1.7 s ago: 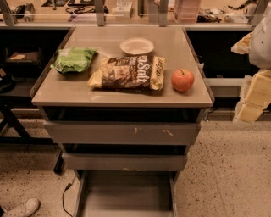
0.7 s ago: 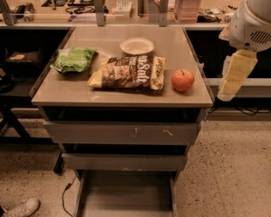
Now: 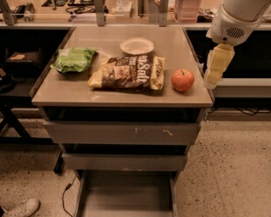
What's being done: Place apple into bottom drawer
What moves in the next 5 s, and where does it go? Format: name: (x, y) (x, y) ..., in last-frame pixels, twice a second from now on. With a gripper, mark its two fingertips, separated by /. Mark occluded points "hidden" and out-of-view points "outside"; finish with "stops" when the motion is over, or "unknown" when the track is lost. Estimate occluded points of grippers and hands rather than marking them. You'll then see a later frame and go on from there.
red apple: (182, 80) (182, 80) (182, 80) (182, 80) (182, 80) (182, 80) (182, 80) (182, 79) (181, 78) (187, 84) (191, 92)
robot gripper: (209, 87)/(207, 36) (198, 92)/(195, 44) (191, 94)/(189, 49) (188, 95)/(186, 52) (187, 96)/(186, 56) (187, 96)/(186, 61) (185, 93)/(185, 68) (185, 91)/(184, 72) (183, 90)/(182, 70) (189, 96)/(188, 75) (194, 105)/(193, 82)

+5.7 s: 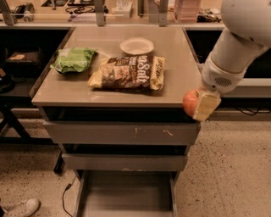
red apple: (196, 104) (202, 135) (201, 152) (196, 162) (188, 174) (180, 186) (176, 194) (172, 200) (169, 206) (159, 207) (151, 209)
robot gripper: (199, 120)/(198, 94) (205, 151)/(202, 123) (203, 168)/(201, 140) (198, 178)/(196, 152) (189, 190)/(188, 165) (181, 202)/(180, 177) (175, 208)/(175, 186) (171, 213)/(172, 192) (167, 215)/(169, 198) (157, 215)/(160, 200) (150, 215)/(152, 202)

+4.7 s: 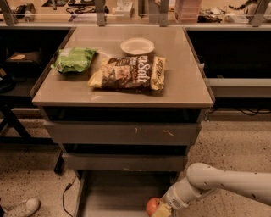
red apple: (156, 207) (149, 209) (144, 209) (141, 206) (138, 201) (137, 202) (138, 200) (139, 200) (139, 200) (138, 203) (137, 205)
robot gripper: (154, 215)/(157, 201) (148, 215)/(150, 203) (144, 215)/(146, 203) (138, 215)/(142, 200) (134, 211)/(138, 196) (134, 212)/(138, 197) (134, 209)/(139, 196) (134, 209)/(139, 196) (133, 209)/(139, 196) (132, 211)/(138, 199) (131, 212)/(137, 200)

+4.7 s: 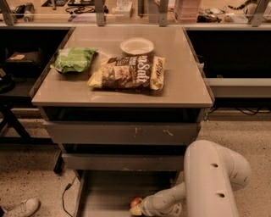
robot gripper: (131, 211)/(137, 200) (131, 212)/(137, 200) (131, 212)/(137, 200) (131, 212)/(137, 200) (132, 211)/(138, 199) (127, 215)/(146, 199) (126, 211)/(147, 195) (127, 208)/(151, 193) (132, 210)/(159, 196) (143, 212)/(169, 203) (153, 215)/(178, 209)

